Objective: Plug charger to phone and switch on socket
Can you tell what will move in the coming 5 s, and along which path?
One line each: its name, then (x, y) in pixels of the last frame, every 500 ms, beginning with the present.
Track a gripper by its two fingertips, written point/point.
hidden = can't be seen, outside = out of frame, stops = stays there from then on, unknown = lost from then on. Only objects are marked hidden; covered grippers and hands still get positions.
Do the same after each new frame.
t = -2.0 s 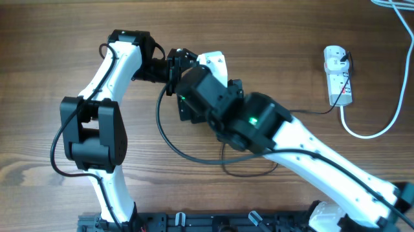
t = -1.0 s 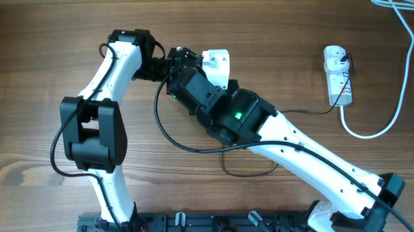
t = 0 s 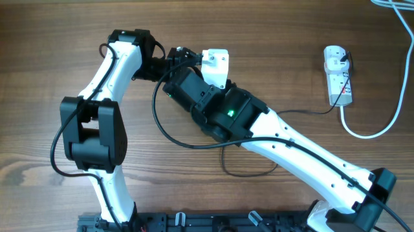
robot's left gripper: (209, 85)/(210, 64) (209, 85)/(210, 64) (209, 85)/(210, 64) (209, 85)/(210, 64) (209, 85)/(210, 64) (209, 85)/(210, 64) (208, 85)/(210, 64) (208, 87)/(210, 61) (208, 88)/(210, 55) stops
robot's right gripper: (202, 83)/(217, 84) (202, 82)/(213, 82) (201, 81)/(211, 81) (200, 79)/(211, 80) (202, 79)/(210, 80) (204, 79)/(209, 79) (207, 79)/(209, 79) (207, 79)/(209, 79) (218, 77)/(220, 78) stops

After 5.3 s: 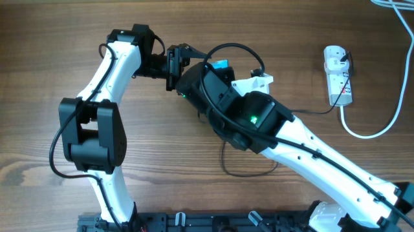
blue-screen smartphone: (217, 77) (215, 77) (213, 76) (212, 75) (211, 75) (211, 74) (208, 77) (191, 79) (169, 81) (160, 85) (152, 88)
robot's left gripper: (209, 84)/(210, 57) (209, 82)/(210, 58) (209, 79)/(210, 61) (209, 77)/(210, 64) (209, 74)/(209, 67) (209, 71)/(209, 71) (210, 69)/(210, 68) (201, 84)/(201, 84) (154, 81)/(155, 81) (141, 85)/(142, 85) (149, 83)/(149, 83)
robot's right gripper: (215, 77)/(216, 78) (212, 77)/(212, 79) (211, 74)/(211, 76) (210, 74)/(210, 76) (208, 74)/(208, 76) (207, 71)/(208, 77) (220, 54)/(233, 86) (274, 77)/(313, 93) (251, 101)/(286, 108) (238, 127)/(269, 134) (231, 134)/(257, 140)

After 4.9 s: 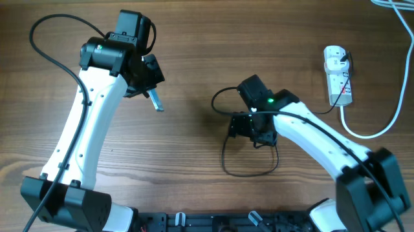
blue-screen smartphone: (152, 88) (152, 88) (152, 88) (152, 88) (152, 88) (152, 88) (152, 88) (169, 72) (192, 57) (206, 59) (214, 64)
black charger cable: (274, 132) (274, 132) (274, 132) (274, 132) (274, 132) (274, 132) (274, 132) (269, 127) (264, 123) (265, 126) (263, 123)
robot's left gripper: (149, 83)/(149, 83) (149, 84)/(149, 84) (149, 83)/(149, 83) (149, 83)/(149, 83) (149, 83)/(149, 83) (149, 83)/(149, 83) (149, 83)/(149, 83) (159, 74)/(159, 74) (205, 42)/(205, 42) (208, 56)/(208, 56) (215, 63)/(216, 63)
robot's right gripper: (233, 133)/(259, 140) (221, 128)/(246, 134) (222, 130)/(239, 135) (227, 132)/(237, 135) (228, 133)/(234, 134) (229, 133)/(232, 134) (230, 134)/(230, 134) (224, 133)/(224, 133) (217, 123)/(217, 123) (213, 127)/(213, 127) (211, 121)/(211, 121)

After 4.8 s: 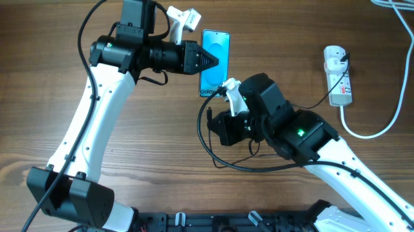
robot's right gripper: (210, 125)/(210, 125) (210, 119)/(210, 119) (211, 117)/(211, 117) stops

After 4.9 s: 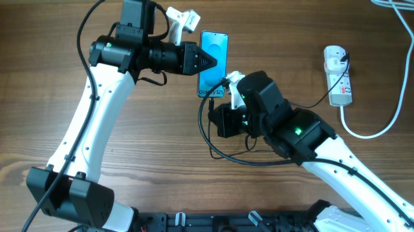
blue-screen smartphone: (213, 64) (213, 64) (214, 64) (214, 63) (213, 63) (213, 63) (213, 63) (213, 64) (213, 63) (211, 66) (204, 85)
robot's left gripper: (215, 62)/(215, 62) (215, 62)/(215, 62) (216, 62)/(216, 62) (215, 59)/(215, 59) (215, 61)/(215, 61) (215, 61)/(215, 61) (215, 61)/(215, 61) (215, 62)/(215, 62) (215, 62)/(215, 62) (214, 64)/(214, 64) (200, 83)/(200, 83)
robot's right gripper: (211, 115)/(211, 115) (210, 115)/(211, 115) (210, 115)/(210, 115) (210, 115)/(210, 115) (209, 114)/(210, 114) (209, 114)/(210, 114) (209, 114)/(209, 114) (210, 113)/(210, 113) (210, 112)/(210, 112) (206, 101)/(225, 98) (214, 119)/(246, 116)

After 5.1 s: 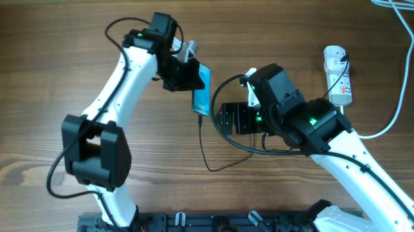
blue-screen smartphone: (202, 90) (211, 95) (217, 99) (221, 101) (222, 102) (223, 104) stops
black charger cable: (260, 126) (264, 128) (267, 129) stops
robot's left gripper: (203, 87)/(203, 87) (211, 92)/(211, 91) (222, 96)/(222, 96) (222, 99)/(223, 98) (221, 100)/(225, 100) (217, 103)/(224, 101) (214, 103)/(229, 99) (189, 100)/(214, 91) (147, 57)/(182, 50) stops
robot's right gripper: (218, 118)/(250, 115) (222, 113)/(255, 111) (218, 113)/(252, 112) (210, 119)/(242, 118) (210, 120)/(242, 119) (210, 119)/(242, 119) (210, 119)/(242, 119) (237, 109)/(269, 115) (339, 67)/(365, 91) (377, 69)/(396, 98) (360, 78)/(377, 102)

